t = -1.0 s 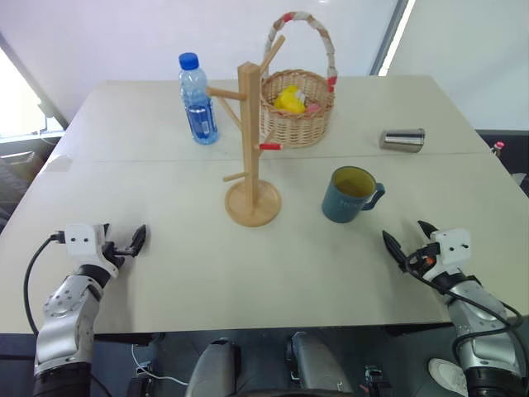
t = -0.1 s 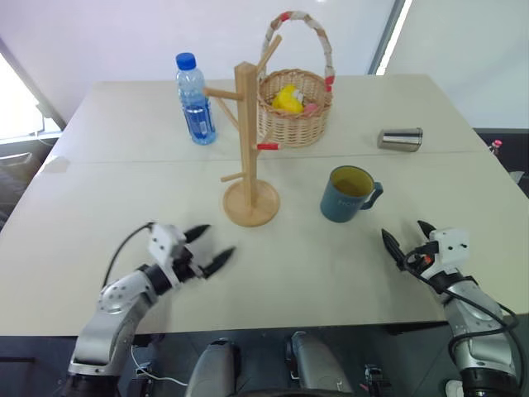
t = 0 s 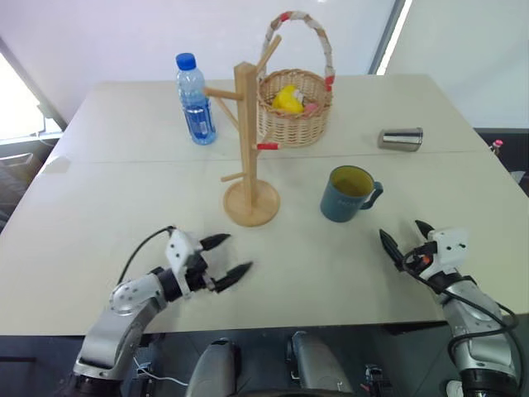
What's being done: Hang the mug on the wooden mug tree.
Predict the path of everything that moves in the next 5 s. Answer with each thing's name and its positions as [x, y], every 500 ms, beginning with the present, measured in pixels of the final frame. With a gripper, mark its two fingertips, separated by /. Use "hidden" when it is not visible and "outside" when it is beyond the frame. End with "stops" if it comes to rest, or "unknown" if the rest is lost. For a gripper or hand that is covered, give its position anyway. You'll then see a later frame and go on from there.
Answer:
blue mug with yellow interior: [349, 194] [349, 194] [346, 192] [343, 200] [296, 217] [283, 180] [273, 174] [262, 175] [264, 178] stops
left gripper: [231, 235]/[253, 262] [248, 236]/[268, 268] [251, 235]/[271, 267] [250, 232]/[271, 265] [231, 225]/[254, 254] [203, 200]/[226, 227] [203, 195]/[226, 222] [202, 194]/[225, 220] [202, 192]/[225, 218] [175, 199]/[204, 215] [155, 205]/[188, 213]
right gripper: [379, 229]/[415, 220] [367, 210]/[400, 199] [359, 203]/[388, 190] [363, 197]/[370, 195] [311, 188]/[313, 179] [295, 146]/[298, 139] [282, 142]/[285, 135] [270, 146]/[274, 138] [277, 149]/[288, 108] [316, 169]/[336, 144] [339, 183]/[365, 168]

